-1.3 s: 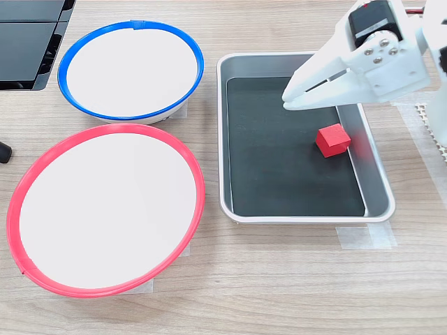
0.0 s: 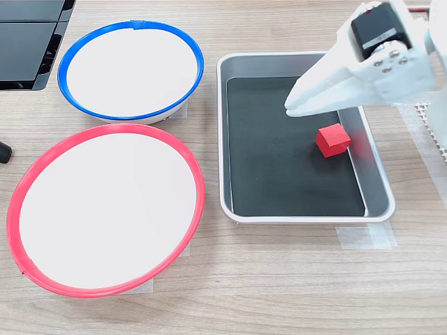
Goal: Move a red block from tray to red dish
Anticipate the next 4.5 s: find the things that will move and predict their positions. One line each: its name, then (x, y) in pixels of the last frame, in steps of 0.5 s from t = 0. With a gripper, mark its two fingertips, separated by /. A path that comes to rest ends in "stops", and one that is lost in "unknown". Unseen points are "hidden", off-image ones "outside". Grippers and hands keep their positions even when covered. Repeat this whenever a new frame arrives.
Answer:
red block: (333, 140) (333, 140) (333, 140) (260, 168) (170, 202) (97, 230) stops
white robot gripper: (286, 105)/(287, 113) (299, 113)/(308, 134) (313, 121)/(329, 154) (240, 146)/(261, 165) (145, 177)/(172, 173) (88, 187)/(115, 170) (184, 116)/(194, 118) (255, 98)/(257, 107) (281, 108)/(283, 116) (284, 110)/(286, 118)

